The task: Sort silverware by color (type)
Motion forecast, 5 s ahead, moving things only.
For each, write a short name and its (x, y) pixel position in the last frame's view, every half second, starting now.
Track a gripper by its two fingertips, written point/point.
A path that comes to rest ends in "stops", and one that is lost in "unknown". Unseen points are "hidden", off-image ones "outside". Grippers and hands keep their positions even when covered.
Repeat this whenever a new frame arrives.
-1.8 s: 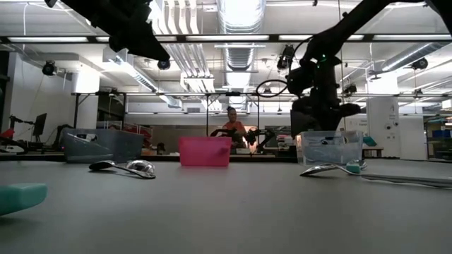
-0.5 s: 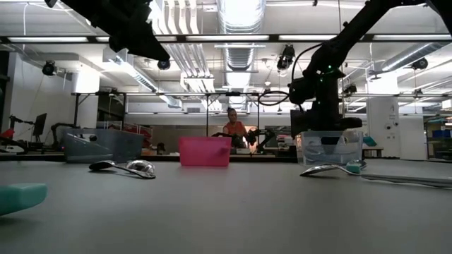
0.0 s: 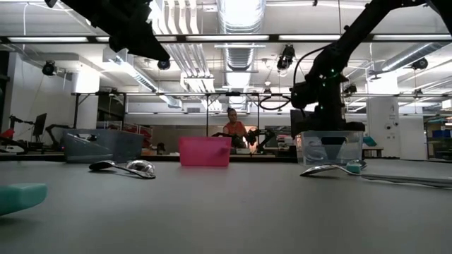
robot's left gripper: (166, 59)/(168, 58) (166, 59)/(168, 58) (166, 59)/(168, 58) (160, 68)/(163, 67) (150, 83)/(152, 80) (146, 73)/(148, 69) (160, 56)/(161, 50) (139, 96)/(137, 95) (135, 135)/(129, 137) (141, 149)/(136, 150) (134, 154)/(128, 155)
robot's right gripper: (332, 159)/(332, 159) (329, 159)/(331, 159) (322, 149)/(324, 149) (308, 117)/(310, 117) (291, 92)/(292, 93) (284, 68)/(284, 70) (289, 56)/(289, 58) (289, 57)/(289, 60) stops

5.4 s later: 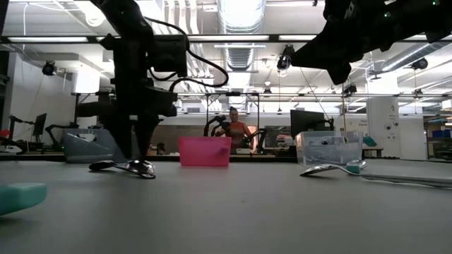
spoon with teal and white handle: (138, 167) (138, 167) (138, 167) (146, 163) (169, 95) (179, 24) (185, 18) (196, 29) (214, 27) (215, 25) (225, 24)
robot's left gripper: (141, 154)/(129, 157) (141, 157)/(130, 159) (136, 173)/(124, 175) (129, 173)/(128, 173) (164, 115)/(164, 115) outside outside outside outside outside outside
robot's right gripper: (290, 60)/(290, 63) (290, 61)/(290, 63) (290, 61)/(290, 64) (290, 61)/(290, 64) (290, 61)/(290, 63) (288, 45)/(287, 48) outside/(252, 0) outside outside outside outside

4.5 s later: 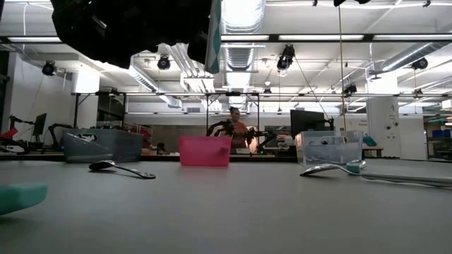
spoon with teal and white handle: (215, 25) (225, 24) (245, 47) (245, 77) (235, 82) (229, 85) (229, 85) (230, 85) (224, 84) (193, 81) (141, 90)
robot's left gripper: outside outside (224, 44)/(215, 29) (210, 52)/(209, 44) (218, 62)/(222, 56) (231, 71)/(238, 67) (236, 73)/(240, 71) (237, 73)/(238, 72) (231, 74)/(231, 73) (198, 80)/(198, 80) (148, 90)/(149, 90)
robot's right gripper: outside outside outside (232, 26)/(232, 26) (236, 40)/(236, 40) (239, 43)/(240, 43) (239, 43)/(240, 43) (239, 43)/(240, 43) (236, 38)/(244, 44) stops

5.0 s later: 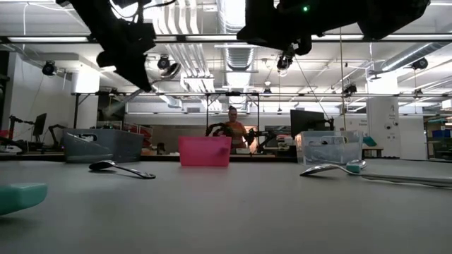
spoon with teal and white handle: (141, 90) (123, 91) (105, 92) (94, 94) (93, 96) (93, 98) (88, 99) (81, 100) (79, 103) (90, 113) (100, 122)
robot's left gripper: (148, 90)/(149, 90) (126, 88)/(127, 88) (105, 93)/(105, 93) (100, 99)/(100, 99) (98, 104)/(98, 105) (96, 104)/(96, 104) (87, 101)/(87, 101) (84, 101)/(84, 101) (83, 111)/(83, 111) (103, 121)/(103, 122) (100, 126)/(100, 126)
robot's right gripper: (237, 38)/(246, 42) (255, 39)/(262, 41) (264, 48)/(265, 50) (266, 61)/(266, 62) (269, 67)/(269, 69) (274, 81)/(275, 82) (279, 86)/(279, 88) (279, 85)/(279, 87) stops

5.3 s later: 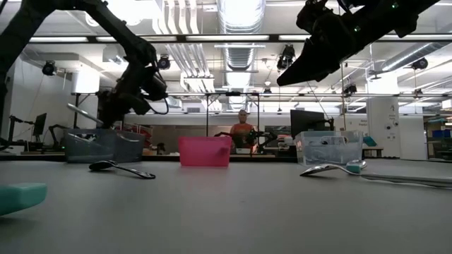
spoon with teal and white handle: (102, 123) (103, 125) (105, 131) (106, 131) (106, 131) (106, 131) (103, 139) (101, 145) stops
robot's left gripper: (103, 128)/(104, 128) (105, 129)/(106, 130) (108, 135)/(108, 135) (109, 135)/(109, 135) (109, 135)/(110, 136) (109, 136)/(110, 136) (109, 135)/(110, 136) (108, 135)/(111, 136) (106, 134)/(109, 135) (94, 139)/(97, 140) (91, 144)/(93, 144)

